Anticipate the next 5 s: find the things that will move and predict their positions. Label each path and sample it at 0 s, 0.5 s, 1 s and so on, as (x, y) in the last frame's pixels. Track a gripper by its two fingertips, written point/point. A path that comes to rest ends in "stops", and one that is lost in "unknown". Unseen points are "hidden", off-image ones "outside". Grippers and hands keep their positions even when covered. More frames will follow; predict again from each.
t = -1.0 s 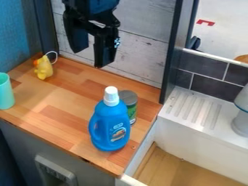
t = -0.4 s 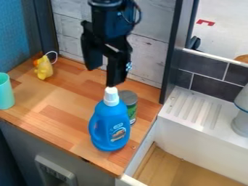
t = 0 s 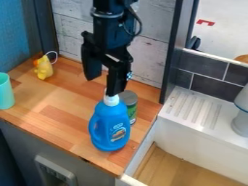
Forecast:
blue detergent bottle: (110, 122) (110, 122) (108, 120) (101, 109) (77, 89) (43, 82) (43, 87) (49, 93) (47, 93) stops
black robot gripper: (93, 78)/(114, 94) (97, 90)/(117, 106) (98, 93)/(113, 104) (88, 83)/(101, 91) (58, 63)/(73, 70) (25, 58)/(41, 62) (26, 64)/(41, 67) (32, 69)/(48, 72) (25, 59)/(47, 65) (18, 50)/(46, 58) (52, 46)/(80, 56)

